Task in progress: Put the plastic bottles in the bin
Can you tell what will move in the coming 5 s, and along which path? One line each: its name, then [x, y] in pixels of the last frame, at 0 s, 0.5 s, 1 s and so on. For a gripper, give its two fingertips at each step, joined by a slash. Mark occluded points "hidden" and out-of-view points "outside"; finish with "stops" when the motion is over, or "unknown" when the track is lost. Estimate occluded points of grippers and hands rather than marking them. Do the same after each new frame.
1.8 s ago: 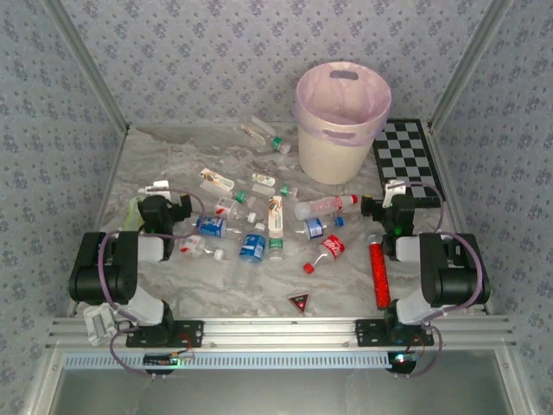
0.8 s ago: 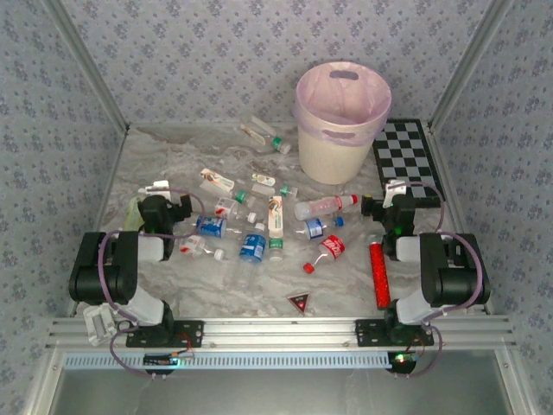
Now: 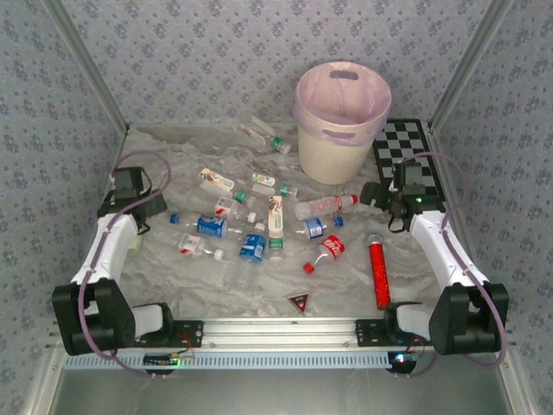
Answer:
yellow-green label bottle: [135, 218] [137, 219] [131, 218] [189, 203] [247, 187] [283, 177] [289, 162] [344, 81] hidden hidden hidden
robot's left gripper: [123, 213]/[154, 201] [119, 242]/[146, 226] [123, 227]/[138, 218] [184, 184]/[197, 181] [262, 200]/[273, 205] [274, 191]/[284, 196] [265, 180]/[287, 191] [218, 207]/[247, 205] [188, 231]/[214, 218] [185, 241]/[212, 226] [186, 251]/[210, 229]
robot's right gripper: [369, 193]/[399, 203] [369, 198]/[399, 210] [369, 192]/[398, 204] [324, 165]/[347, 167] [282, 151]/[301, 152] [283, 151]/[296, 152] [293, 131]/[304, 132] [361, 50]/[376, 53] [358, 59]/[372, 59] [341, 112]/[352, 112] [336, 112]/[366, 111]

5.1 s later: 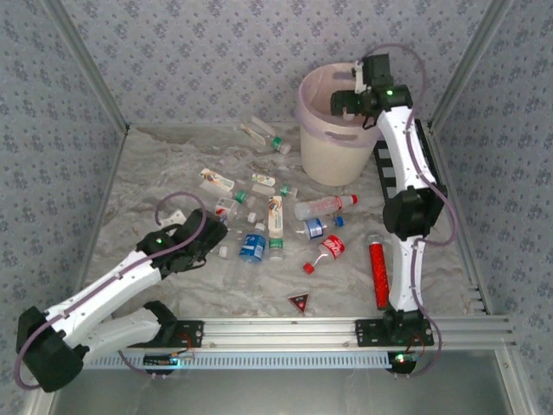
clear bottle with red-white label: [193, 246] hidden hidden [166, 216] [205, 209] [270, 198] [299, 188] [304, 178] [313, 153] [351, 83] [342, 104]
robot's left gripper: [192, 251]/[216, 228] [197, 260]/[214, 233] [197, 259]/[206, 239] [192, 253]/[201, 238] [233, 209]/[247, 204] [289, 211]/[299, 216] [291, 211]/[301, 218] [291, 211]/[301, 217] [270, 197]/[295, 211] [241, 211]/[270, 217] [232, 222]/[261, 227]
robot's right gripper: [339, 105]/[370, 104] [351, 97]/[386, 98] [341, 143]/[370, 140] [337, 154]/[365, 148] [303, 158]/[325, 154] [292, 161]/[312, 160] [299, 160]/[318, 162] [304, 159]/[317, 160] [332, 106]/[346, 106] [382, 39]/[401, 39] [346, 79]/[361, 77]

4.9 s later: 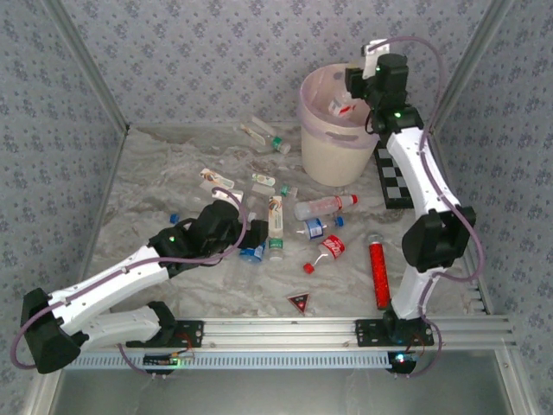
clear bottle with red-white label: [343, 103] [339, 107] [336, 111] [333, 114] [333, 114] [333, 114] [333, 114] [333, 114] [333, 114] hidden [333, 114]
blue-label bottle with white cap: [250, 257] [250, 257] [250, 257] [251, 257] [252, 257] [256, 254] [263, 217] [278, 189] [288, 192] [302, 153] [328, 97]
tea bottle with green neck band: [276, 227] [276, 227] [276, 227] [276, 227] [276, 227] [286, 229] [294, 230] stops
small blue-label bottle: [314, 228] [314, 228] [314, 228] [314, 228] [314, 228] [323, 225] [330, 223] stops
frosted bottle with red cap: [324, 206] [324, 206] [324, 206] [324, 206] [324, 206] [331, 202] [336, 200] stops
robot's left gripper: [233, 219]/[263, 224] [229, 237]/[258, 243] [231, 249]/[260, 258] [231, 258]/[259, 269] [233, 267]/[259, 280] [245, 265]/[260, 273] [241, 227]/[258, 235] [269, 199]/[283, 208] [274, 203]/[288, 213] [262, 197]/[289, 213] [241, 208]/[270, 219]
robot's right gripper: [354, 68]/[370, 67] [328, 105]/[342, 103] [325, 94]/[356, 89] [361, 70]/[394, 74] [347, 142]/[375, 147] [345, 179]/[372, 183] [305, 187]/[324, 187] [286, 172]/[304, 172] [285, 163]/[294, 163] [296, 136]/[305, 135] [354, 52]/[368, 49]

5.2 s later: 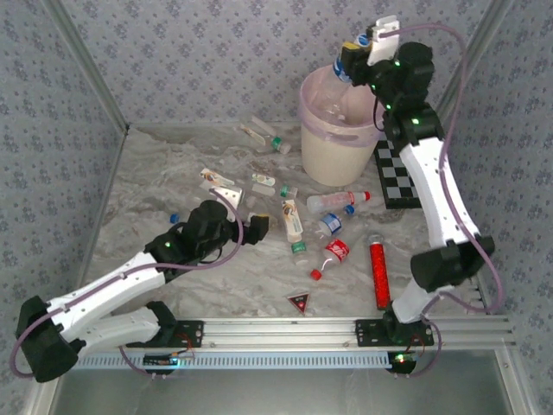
blue-label bottle with white cap: [339, 77] [330, 102] hidden hidden hidden hidden [333, 114] stops
Pepsi bottle with blue cap: [208, 226] [208, 226] [208, 226] [208, 226] [208, 226] [208, 226] [208, 226] [195, 220] [182, 214] [220, 174] [278, 178]
robot's left gripper: [235, 207]/[265, 216] [222, 215]/[252, 222] [222, 218]/[252, 224] [221, 218]/[252, 224] [202, 222]/[233, 215] [207, 237]/[226, 214] [220, 239]/[233, 215] [229, 240]/[236, 225] [208, 232]/[215, 218] [233, 197]/[248, 193] [271, 209]/[283, 215]
robot's right gripper: [348, 44]/[363, 40] [322, 88]/[333, 84] [312, 113]/[325, 110] [308, 105]/[336, 100] [342, 76]/[377, 75] [343, 140]/[372, 144] [346, 174]/[372, 179] [351, 174]/[378, 178] [348, 162]/[373, 166] [332, 156]/[356, 156] [291, 160]/[308, 160]

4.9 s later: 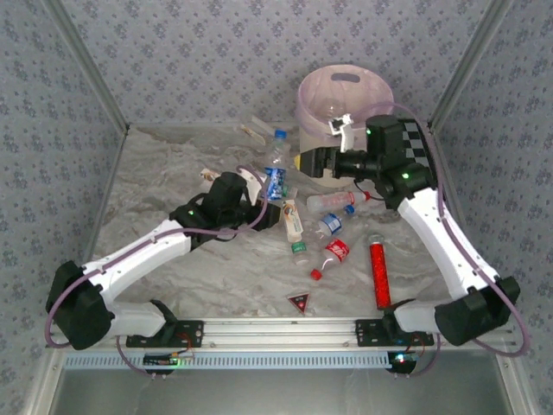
Pepsi bottle with blue cap: [276, 176] [288, 184] [292, 194] [296, 183] [317, 144] [346, 91] [344, 98] [338, 110] [333, 115] [330, 115] [336, 114]
robot's left gripper: [266, 205]/[279, 210] [276, 210]/[287, 218] [278, 218]/[289, 228] [275, 219]/[286, 229] [253, 209]/[279, 225] [242, 208]/[270, 219] [227, 211]/[256, 213] [223, 217]/[251, 215] [217, 221]/[246, 218] [209, 224]/[239, 215] [217, 233]/[238, 211]
robot's right gripper: [297, 160]/[313, 158] [290, 161]/[309, 162] [296, 155]/[310, 156] [296, 155]/[303, 156] [322, 101]/[331, 101] [382, 25]/[396, 23] [343, 66]/[353, 64] [328, 100]/[337, 99] [321, 109]/[336, 109] [331, 84]/[362, 84] [348, 123]/[380, 129]

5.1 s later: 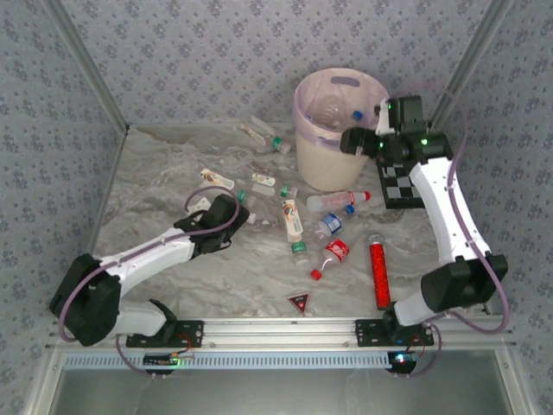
clear bottle with red-white label: [224, 207] [224, 207] [224, 207] [219, 189] [222, 176] [251, 183] [280, 190] [299, 177] [336, 98] [341, 71] [328, 103]
robot's left gripper: [220, 234]/[239, 212] [233, 225]/[249, 203] [236, 225]/[248, 208] [235, 222]/[243, 211] [238, 207]/[250, 204] [276, 216]/[285, 222] [280, 217]/[289, 223] [279, 212]/[293, 222] [265, 204]/[292, 220] [249, 207]/[278, 218] [233, 213]/[261, 218]
robot's right gripper: [346, 142]/[377, 149] [329, 200]/[357, 200] [324, 192]/[352, 190] [321, 192]/[349, 189] [313, 163]/[340, 157] [282, 149]/[303, 142] [283, 159]/[309, 153] [290, 153]/[307, 149] [359, 53]/[383, 53] [347, 33]/[368, 31] [329, 68]/[347, 65]

